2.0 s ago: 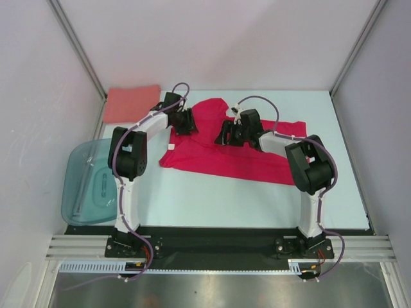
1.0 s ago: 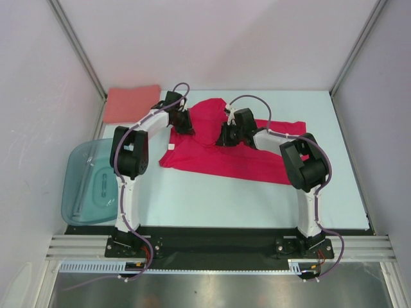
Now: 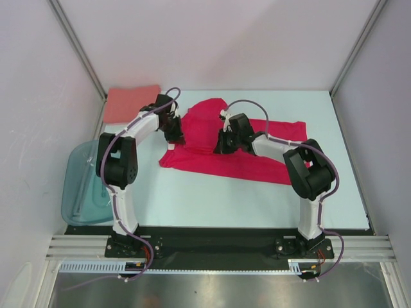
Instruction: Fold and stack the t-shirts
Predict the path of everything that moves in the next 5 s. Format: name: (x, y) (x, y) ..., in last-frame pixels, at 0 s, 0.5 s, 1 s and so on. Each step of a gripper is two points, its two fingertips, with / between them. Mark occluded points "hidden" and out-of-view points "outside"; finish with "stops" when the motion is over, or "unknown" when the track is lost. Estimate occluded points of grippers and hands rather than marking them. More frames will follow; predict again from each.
robot's left gripper: (185, 143)/(185, 143) (180, 147)/(180, 147) (174, 147)/(179, 146) (181, 149)/(185, 148) (172, 146)/(179, 144) (179, 92)/(187, 90) (182, 105)/(189, 100) (188, 110)/(192, 105) (193, 108)/(194, 108) (194, 106)/(194, 106) (194, 103)/(194, 103)
robot's right gripper: (215, 152)/(215, 152) (213, 158)/(213, 158) (215, 155)/(222, 155) (205, 159)/(207, 159) (223, 145)/(227, 147) (273, 121)/(280, 126) (291, 118)/(297, 125) (292, 120)/(299, 127) (297, 118)/(305, 125) (300, 121)/(309, 127) (299, 121)/(306, 125)

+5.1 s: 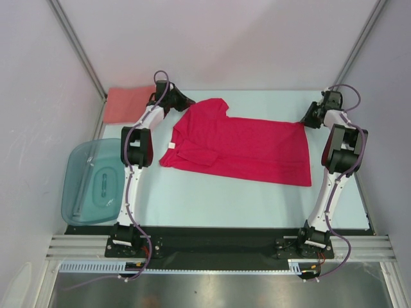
crimson t-shirt: (237, 146) (237, 145) (238, 146) (238, 147) (238, 149) (238, 150) (238, 152) stops
robot's left gripper: (195, 103)/(195, 103) (193, 101)/(193, 101) (191, 105)/(191, 105) (187, 106)/(187, 106) (185, 108)/(185, 108) (183, 116)/(183, 116) (178, 124)/(178, 124) (177, 129)/(177, 129) (167, 135)/(176, 130) (178, 107)/(187, 105) (185, 116)/(194, 115)
robot's right gripper: (301, 123)/(304, 124) (304, 123)/(304, 123) (307, 124)/(307, 124) (307, 125)/(307, 125) (307, 129)/(307, 129) (305, 136)/(305, 136) (306, 139)/(306, 139) (307, 139)/(307, 139) (307, 143)/(313, 146) (300, 126)/(310, 132) (298, 126)/(308, 132)

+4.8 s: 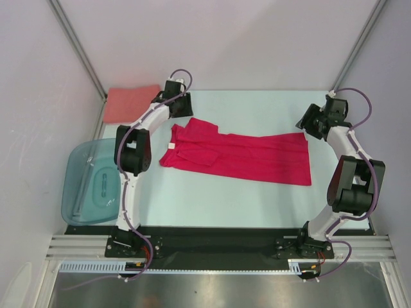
robot's left gripper: (183, 115)/(193, 114) (186, 117)/(195, 116) (190, 117)/(196, 116) (193, 119)/(193, 119) (191, 109)/(191, 109) (190, 130)/(190, 130) (189, 140)/(189, 140) (189, 149)/(189, 149) (189, 150)/(189, 150) (189, 150)/(189, 150) (185, 151)/(185, 151)
robot's right gripper: (298, 125)/(308, 131) (298, 126)/(308, 132) (298, 127)/(308, 133) (298, 128)/(308, 135) (296, 134)/(306, 142) (296, 137)/(304, 144) (250, 127)/(259, 133) (210, 133)/(215, 137) (202, 142)/(205, 144) (205, 149)/(205, 149) (205, 149)/(205, 149)

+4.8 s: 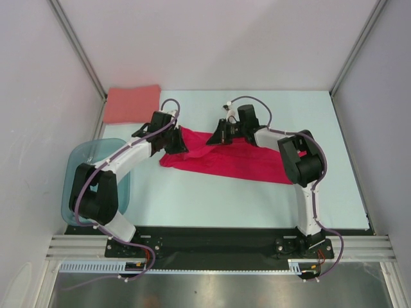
robot's left gripper: (187, 151)/(187, 151) (180, 148)/(180, 148) (182, 150)/(182, 150) (186, 140)/(186, 140) (185, 138)/(185, 138) (178, 135)/(183, 134) (174, 148)/(181, 145) (182, 154)/(186, 152) (182, 152)/(186, 150) (178, 147)/(178, 147) (176, 150)/(177, 150)
robot's right gripper: (206, 144)/(206, 144) (201, 152)/(201, 152) (203, 155)/(203, 155) (206, 154)/(206, 154) (210, 146)/(210, 146) (209, 143)/(213, 144) (257, 124)/(268, 127) (283, 148)/(294, 155) (284, 146)/(294, 152) (294, 148)/(305, 156) (300, 150)/(308, 157)

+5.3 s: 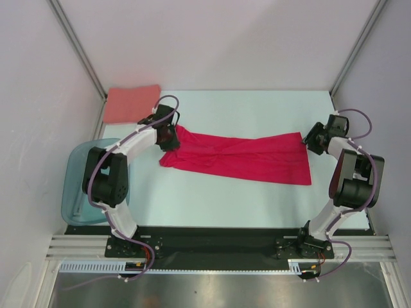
robot's left gripper: (174, 150)/(178, 148) (187, 147)/(190, 146) (188, 147)/(192, 147) (188, 148)/(192, 147) (189, 148)/(192, 148) (188, 149)/(192, 148) (193, 141)/(199, 139) (173, 123)/(183, 120) (172, 127)/(181, 126) (176, 127)/(182, 126) (179, 128)/(179, 128)
robot's right gripper: (302, 142)/(309, 147) (301, 145)/(305, 147) (303, 145)/(303, 145) (304, 152)/(304, 152) (308, 158)/(308, 158) (309, 161)/(310, 162) (292, 141)/(302, 146) (296, 136)/(311, 144) (297, 141)/(310, 149) (298, 141)/(311, 148) (301, 143)/(305, 146)

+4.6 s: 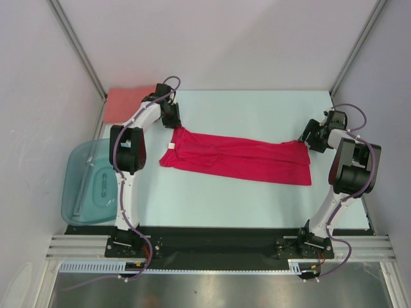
crimson t-shirt: (237, 157) (237, 157) (237, 154) (236, 149) stops
robot's left gripper: (177, 128)/(181, 127) (179, 128)/(179, 128) (174, 128)/(174, 128) (180, 114)/(180, 114) (174, 114)/(181, 110) (173, 107)/(180, 104) (191, 123)/(195, 121) (189, 137)/(192, 136) (186, 134)/(190, 132) (178, 137)/(183, 134) (168, 137)/(177, 132)
robot's right gripper: (299, 141)/(310, 147) (303, 145)/(304, 145) (307, 146)/(307, 146) (307, 146)/(307, 146) (308, 140)/(317, 147) (266, 116)/(278, 121) (219, 126)/(219, 126) (211, 133)/(211, 133) (207, 127)/(207, 127) (209, 140)/(209, 140) (216, 133)/(219, 135)

